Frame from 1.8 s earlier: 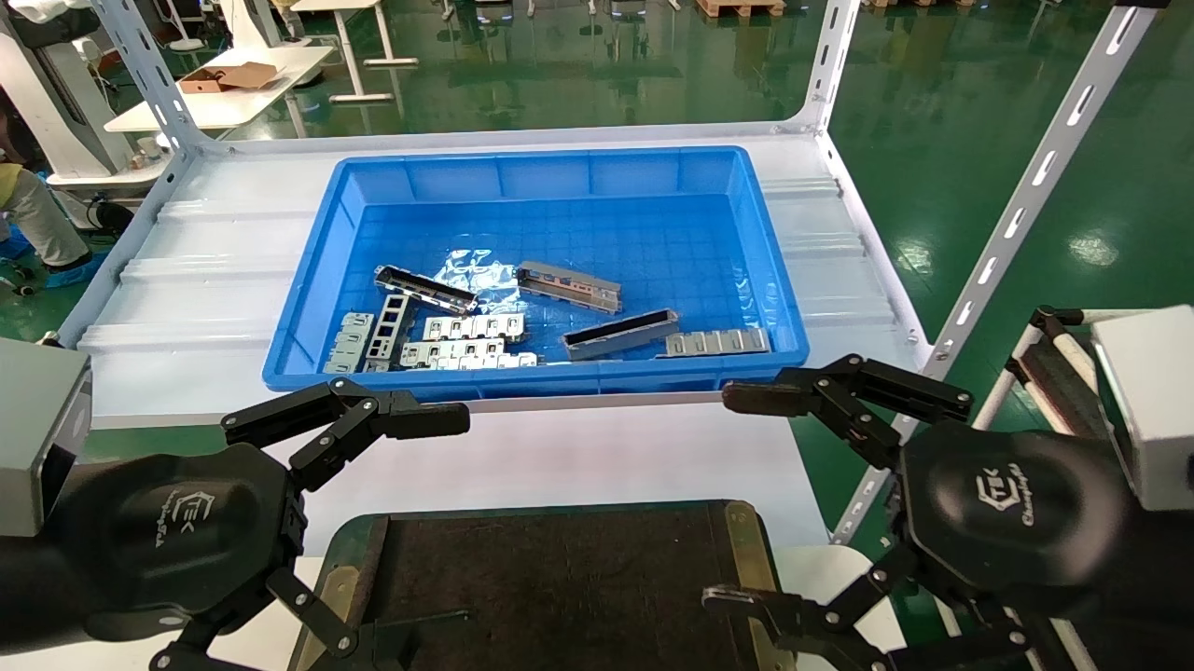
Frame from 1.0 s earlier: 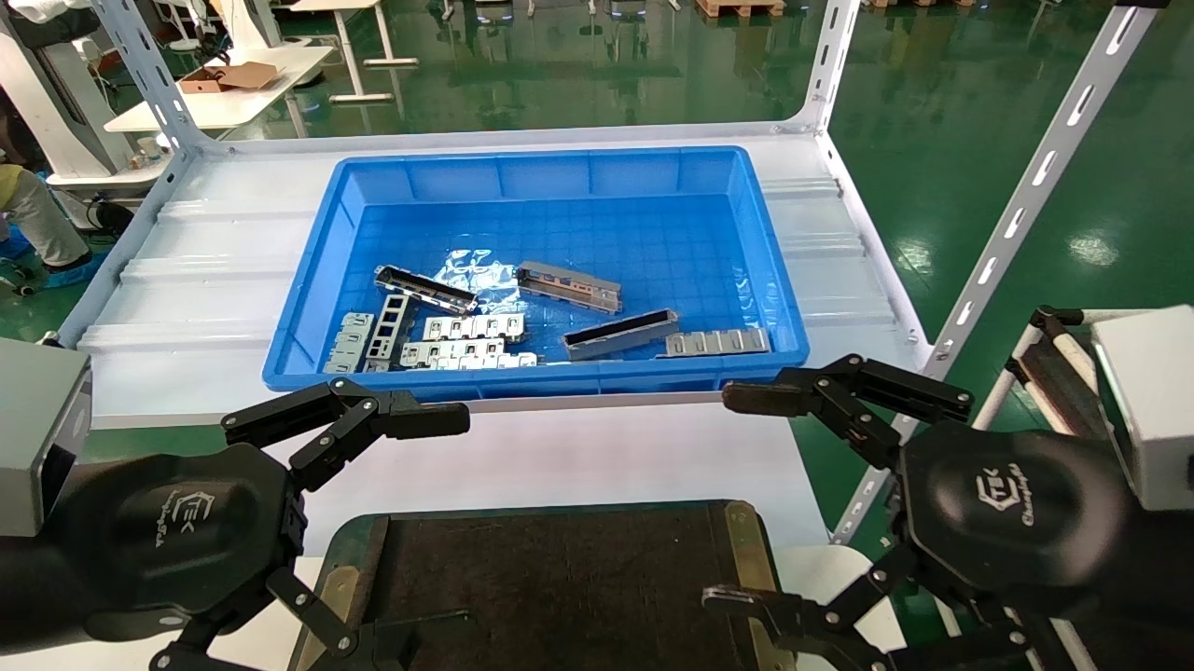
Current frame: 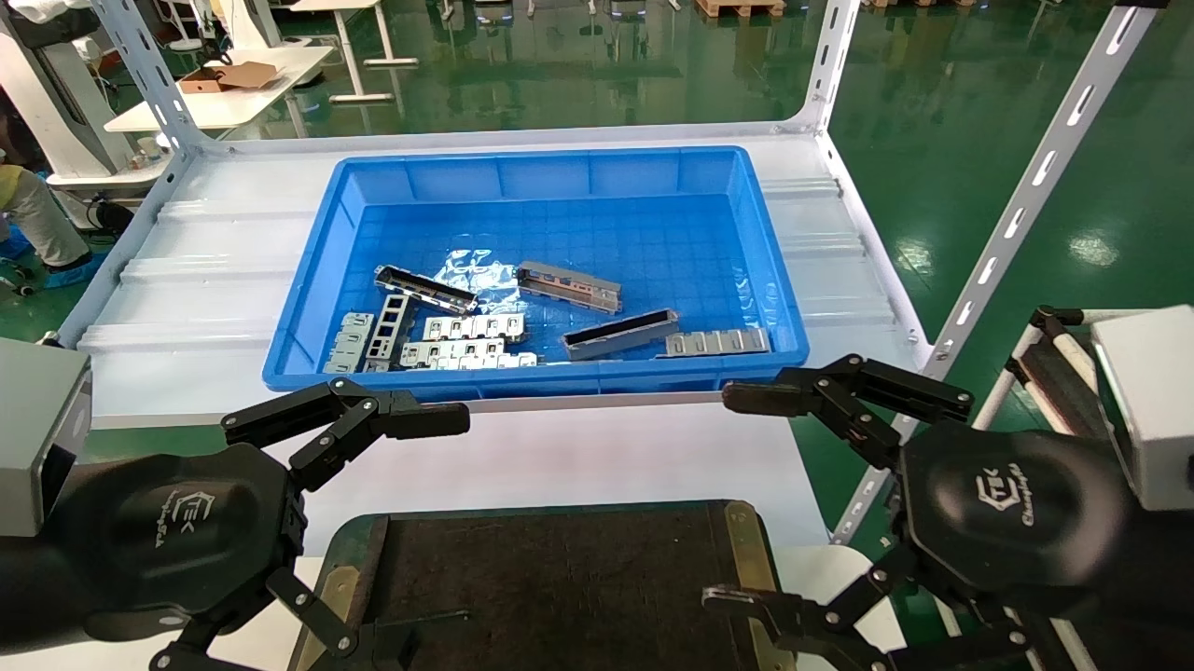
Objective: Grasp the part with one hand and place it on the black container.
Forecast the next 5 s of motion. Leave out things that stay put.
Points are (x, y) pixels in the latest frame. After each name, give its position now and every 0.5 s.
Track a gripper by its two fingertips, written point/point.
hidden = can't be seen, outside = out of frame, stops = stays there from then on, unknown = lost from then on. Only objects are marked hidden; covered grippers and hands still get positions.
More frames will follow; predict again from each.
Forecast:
robot's left gripper: (455, 595)/(453, 434) (461, 586)/(457, 428) (504, 524)/(489, 394) (554, 425)/(526, 333) (588, 343)/(551, 275) (600, 298)/(555, 245) (560, 284)/(513, 238) (553, 292)/(509, 243) (555, 298)/(513, 245) (557, 302)/(519, 249) (555, 294)/(525, 254)
robot's right gripper: (783, 580)/(786, 422) (783, 580)/(786, 422) (783, 580)/(786, 422) (783, 580)/(786, 422) (783, 580)/(786, 422) (783, 580)/(786, 422) (783, 580)/(786, 422) (783, 580)/(786, 422) (783, 580)/(786, 422) (777, 572)/(781, 426) (761, 543)/(765, 445)

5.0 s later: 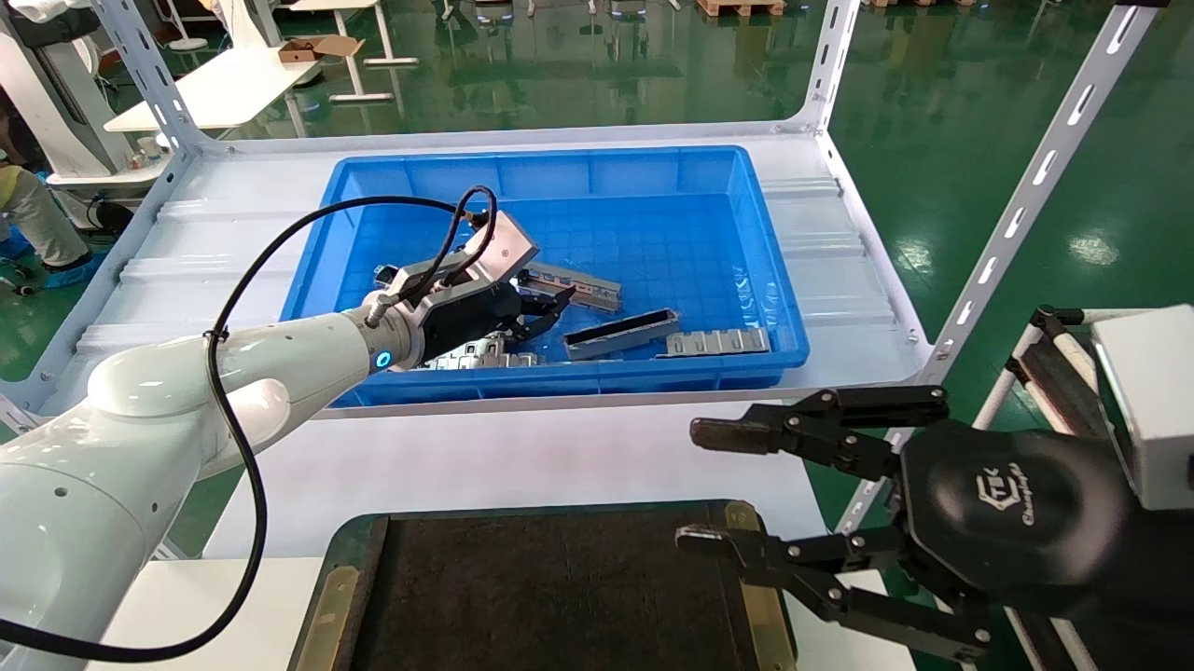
silver perforated metal part: (569, 285) (583, 277) (592, 265) (599, 236) (617, 214) (638, 263) (647, 365) (648, 498) (636, 614) (624, 616) (610, 588)
robot's left gripper: (555, 294)/(525, 254) (552, 286)/(539, 268) (551, 279)/(547, 274) (556, 245)/(554, 243) (570, 228)/(568, 226) (601, 257)/(598, 254) (595, 349)/(594, 345) (584, 496)/(583, 492) (582, 634)/(580, 631) (586, 639)/(584, 637) (586, 618)/(583, 617)
robot's right gripper: (761, 543)/(765, 445) (752, 508)/(754, 472) (751, 494)/(752, 485) stops

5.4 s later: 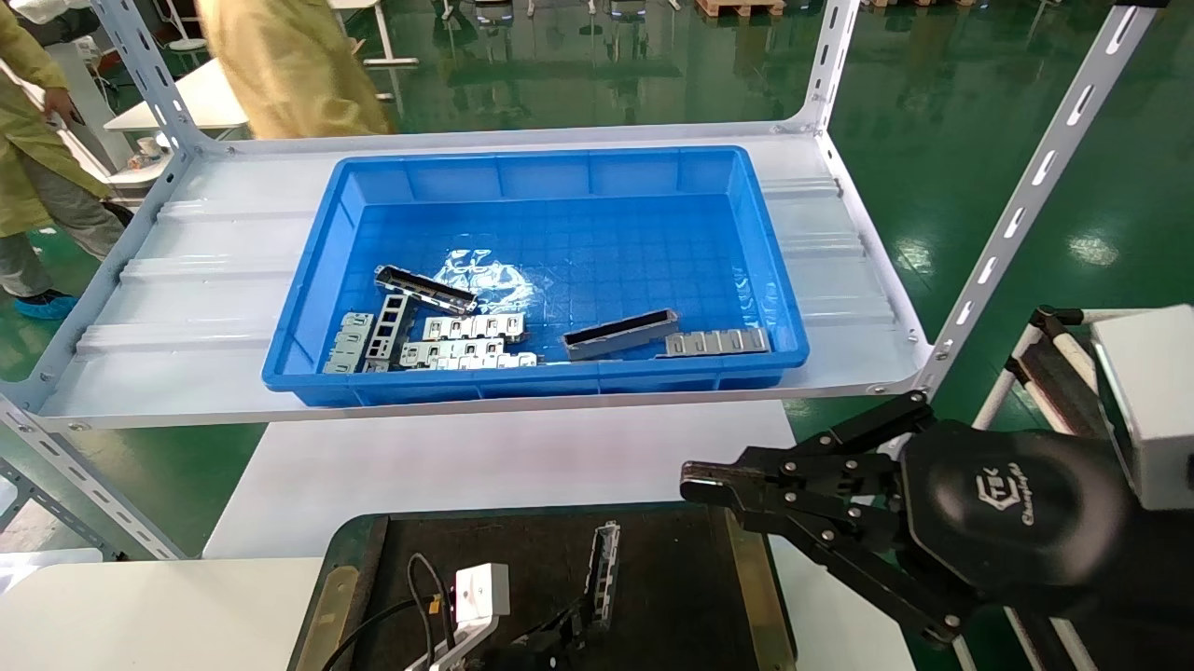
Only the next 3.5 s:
robot's left gripper: (582, 605)/(579, 605) (588, 599)/(585, 599) (591, 601)/(588, 601) (590, 603)/(587, 604) (596, 594)/(581, 596) (607, 588)/(568, 585) (596, 634)/(545, 608) (565, 668)/(519, 616)
robot's right gripper: (751, 493)/(751, 485) (751, 493)/(751, 485) (751, 493)/(751, 485) (751, 494)/(752, 485) (752, 510)/(754, 470) (764, 549)/(769, 440) (779, 575)/(782, 425) (783, 580)/(786, 422)

